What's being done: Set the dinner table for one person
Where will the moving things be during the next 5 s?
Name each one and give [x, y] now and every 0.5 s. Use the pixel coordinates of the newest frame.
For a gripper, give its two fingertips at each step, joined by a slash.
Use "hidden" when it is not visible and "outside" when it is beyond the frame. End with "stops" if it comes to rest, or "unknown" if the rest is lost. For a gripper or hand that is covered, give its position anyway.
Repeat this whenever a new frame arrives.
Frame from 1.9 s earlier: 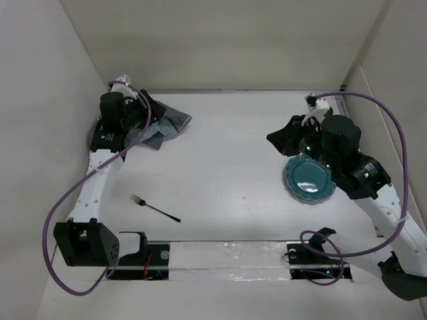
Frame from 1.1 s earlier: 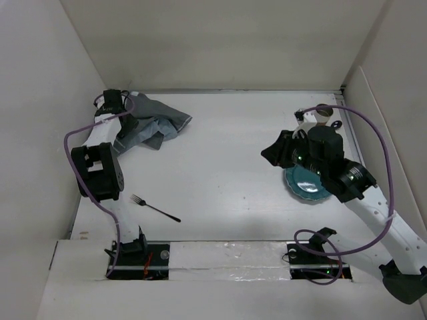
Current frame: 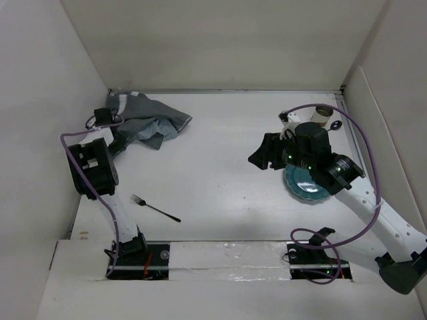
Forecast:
grey striped cloth placemat: [142, 123] [141, 121] [142, 123] [149, 118] [182, 129] [191, 132] [191, 132] [191, 132] [190, 128] [190, 99] [205, 129]
robot's left gripper: [124, 149]/[125, 148] [156, 137]/[160, 134] [107, 161]/[115, 150] [145, 150]/[146, 149] [235, 145]/[244, 141] [152, 131]/[158, 125] [145, 160]/[153, 148] [147, 157]/[152, 149] [145, 147]/[146, 145] [114, 64]/[115, 63] [131, 77]/[132, 75]
robot's right gripper: [248, 158]/[259, 156] [249, 155]/[260, 153] [252, 158]/[263, 156] [252, 160]/[263, 158] [255, 152]/[271, 153] [256, 150]/[257, 150] [242, 138]/[253, 146] [239, 136]/[246, 143] [241, 135]/[241, 135] [273, 66]/[273, 66] [276, 71]/[276, 71]

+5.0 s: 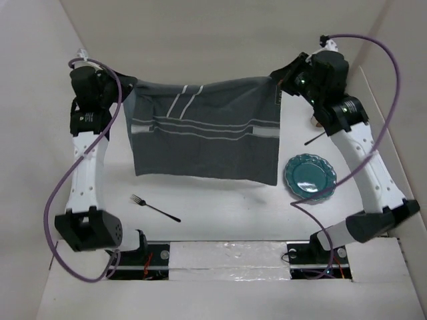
grey striped cloth placemat: [206, 131] [207, 87] [211, 95] [214, 117] [216, 127] [217, 134] [219, 141] [220, 145] stops
robot's left gripper: [133, 79]/[135, 78] [139, 53]/[140, 51] [152, 133]/[155, 130] [144, 152]/[154, 143] [155, 162]/[157, 161] [154, 171]/[156, 170] [154, 178]/[155, 177] [152, 182]/[157, 178] [166, 152]/[168, 152] [231, 174]/[234, 175] [232, 172]/[235, 173]
robot's right gripper: [274, 72]/[274, 72] [277, 44]/[277, 44] [270, 126]/[270, 126] [269, 150]/[269, 150] [272, 153]/[272, 153] [277, 166]/[277, 166] [279, 173]/[279, 173] [276, 179]/[281, 181] [317, 163]/[317, 163] [341, 182]/[345, 197] [334, 182]/[339, 202]

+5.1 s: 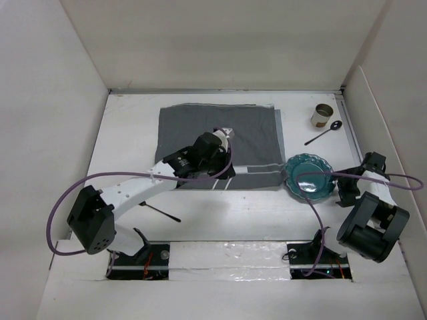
teal plate: [309, 177] [309, 177] [311, 164] [313, 152] [275, 147] [237, 142] [215, 143] [216, 147] stops
cream metal cup: [322, 115] [322, 115] [322, 115] [322, 115] [322, 115] [322, 115] [322, 115] [322, 115] [322, 115] [315, 112] [280, 94]
robot's left gripper: [233, 173]/[235, 173] [232, 173]/[235, 173] [227, 166]/[230, 166] [225, 140]/[228, 140] [192, 116]/[200, 115] [178, 134]/[187, 132] [180, 134]/[189, 133] [185, 139]/[189, 138] [190, 142]/[194, 142] [189, 145]/[194, 145] [194, 140]/[198, 140]
robot's right gripper: [332, 183]/[337, 201] [326, 179]/[330, 194] [339, 167]/[339, 167] [328, 154]/[328, 154] [255, 137]/[255, 137] [229, 133]/[229, 133] [232, 146]/[235, 149] [265, 128]/[265, 128] [327, 108]/[332, 115] [328, 120]/[328, 120] [295, 96]/[295, 96]

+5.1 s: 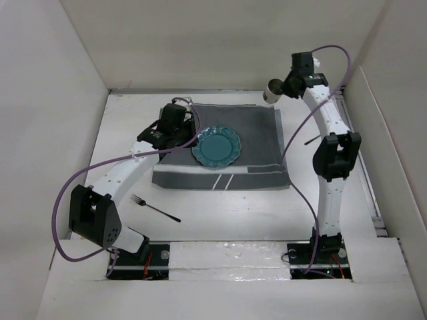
cream metal cup: [274, 91] [263, 108] [265, 115] [265, 115] [265, 115] [265, 115] [265, 115] [265, 115] hidden hidden hidden
black spoon: [324, 133] [324, 133] [324, 133] [324, 133] [324, 133] [324, 133] [324, 138] [306, 140] [258, 129] [252, 139] [250, 147]
robot's left gripper: [194, 140]/[198, 140] [189, 143]/[193, 142] [188, 143]/[192, 142] [192, 142]/[194, 142] [193, 144]/[196, 144] [190, 141]/[193, 141] [189, 139]/[192, 139] [189, 143]/[192, 142] [184, 140]/[189, 140] [160, 168]/[167, 163] [153, 192]/[161, 184]
robot's right gripper: [286, 93]/[286, 93] [273, 110]/[273, 110] [272, 107]/[283, 112] [326, 121]/[328, 123] [324, 124]/[329, 129] [326, 133]/[329, 136] [326, 138]/[326, 138] [316, 121]/[316, 121] [257, 124]/[257, 124] [252, 138]/[252, 138] [250, 145]/[251, 145]

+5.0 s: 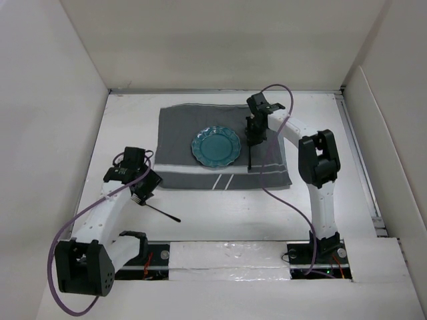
black fork: [155, 208] [155, 208] [155, 208] [155, 208] [157, 206] [158, 196] [158, 177] [171, 143] [180, 147] [180, 149] [181, 144]
robot's left gripper: [152, 193]/[160, 184] [148, 200]/[154, 191] [147, 208]/[154, 198] [150, 207]/[155, 198] [151, 205]/[154, 199] [153, 196]/[154, 194] [140, 169]/[141, 168] [171, 128]/[173, 127] [178, 138]/[180, 138] [178, 147]/[180, 148] [180, 136]/[183, 136]
robot's right gripper: [249, 145]/[251, 145] [243, 136]/[252, 137] [245, 130]/[249, 131] [243, 130]/[247, 130] [244, 131]/[249, 131] [249, 132]/[253, 132] [253, 136]/[256, 137] [257, 149]/[257, 149] [258, 152]/[266, 154] stops

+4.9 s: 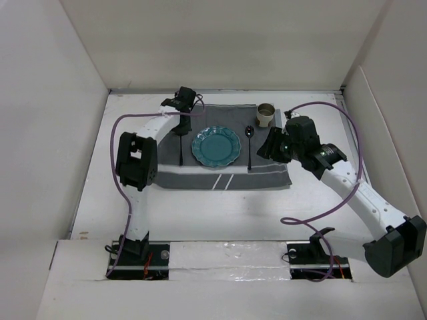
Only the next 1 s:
robot's left gripper: [180, 135]/[182, 135] [179, 139]/[184, 140] [159, 99]/[171, 96]
robot's right gripper: [258, 152]/[266, 154] [260, 151]/[267, 153] [272, 123]/[279, 125]

